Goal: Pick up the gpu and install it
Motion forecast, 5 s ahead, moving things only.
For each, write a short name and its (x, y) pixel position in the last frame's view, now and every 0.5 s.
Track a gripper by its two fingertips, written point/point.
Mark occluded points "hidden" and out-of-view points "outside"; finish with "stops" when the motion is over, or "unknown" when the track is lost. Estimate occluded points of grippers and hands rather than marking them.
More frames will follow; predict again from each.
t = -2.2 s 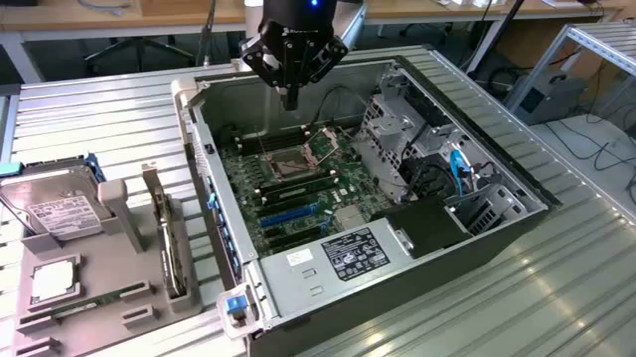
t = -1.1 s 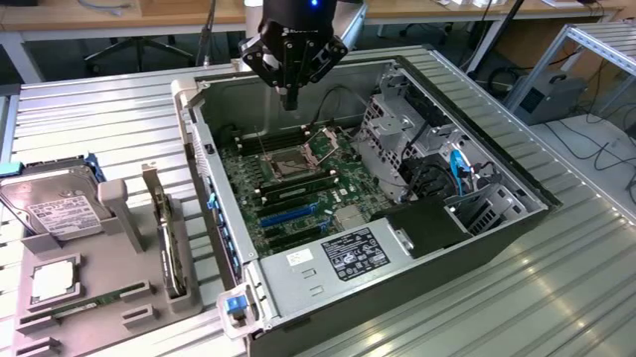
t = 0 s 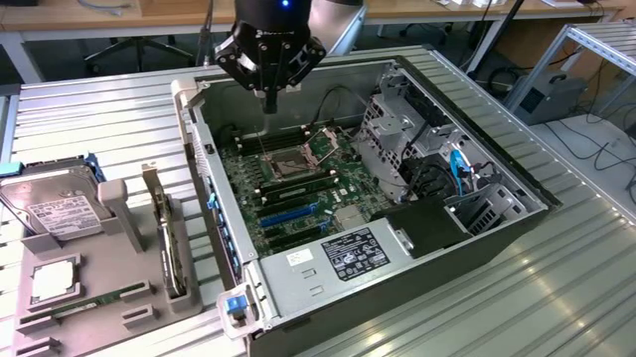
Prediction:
gripper: (271, 106)/(271, 106) (253, 109)/(252, 109) (232, 113)/(232, 113) (214, 116)/(214, 116) (192, 120)/(191, 120) (173, 123)/(172, 123) (155, 126)/(155, 126) (142, 128)/(141, 128) (139, 131)/(139, 131) (139, 139)/(138, 139) (140, 154)/(139, 154)

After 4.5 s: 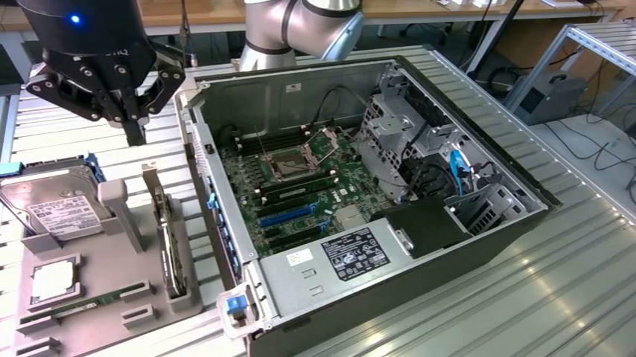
gripper: (139, 139)/(138, 139) (140, 154)/(139, 154) (139, 164)/(139, 164) (139, 174)/(139, 174) (139, 181)/(138, 181) (139, 185)/(138, 185) (139, 185)/(138, 185) (139, 185)/(138, 185) (146, 184)/(131, 186) (153, 182)/(124, 187) (155, 187)/(127, 192)

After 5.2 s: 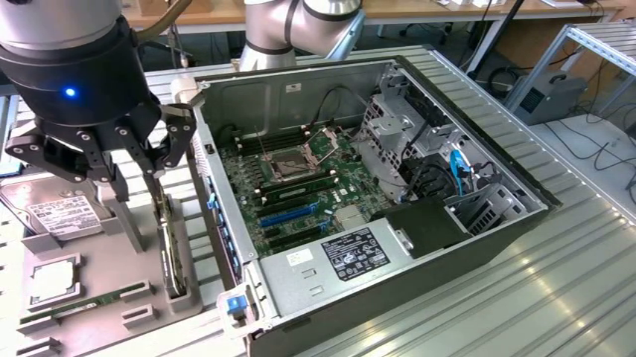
gripper: (155, 189)/(128, 195) (159, 199)/(133, 205) (162, 208)/(137, 213) (166, 216)/(141, 221) (168, 222)/(144, 227) (171, 229)/(148, 234) (172, 233)/(150, 238) stops

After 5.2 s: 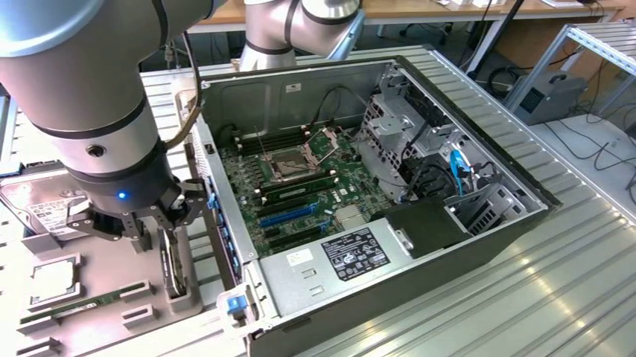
gripper: (174, 237)/(152, 242) (175, 239)/(153, 244) (177, 239)/(156, 244) (179, 243)/(158, 248) stops

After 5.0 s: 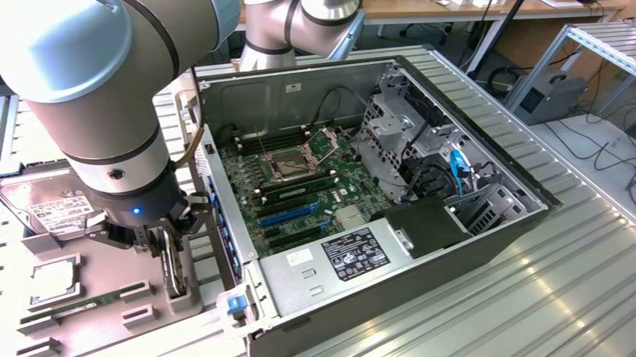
graphics card: (168, 243) (168, 243) (168, 243) (168, 243) (168, 243) (168, 243) (168, 243) (168, 243) (168, 243) (166, 240) (160, 228)
gripper: (180, 243)/(160, 248) (180, 243)/(160, 248) (180, 243)/(160, 248) (177, 244)/(163, 248) (177, 244)/(163, 248) (177, 244)/(163, 248) (177, 244)/(163, 248) (176, 244)/(163, 248) (176, 244)/(163, 248) (175, 241)/(162, 244) (170, 228)/(156, 232)

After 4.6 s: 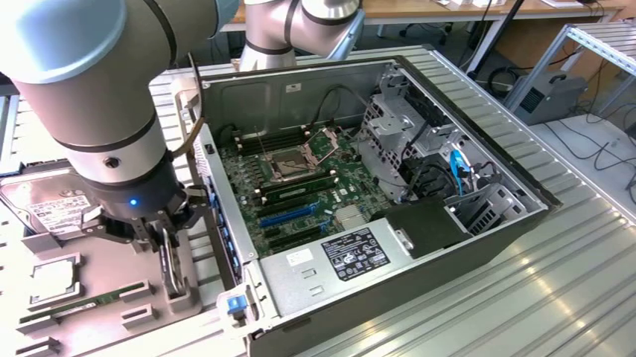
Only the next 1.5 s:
graphics card: (166, 239) (159, 225) (152, 210) (145, 194)
gripper: (175, 240)/(161, 243) (169, 225)/(155, 229) (162, 205)/(146, 209) (156, 189)/(139, 193)

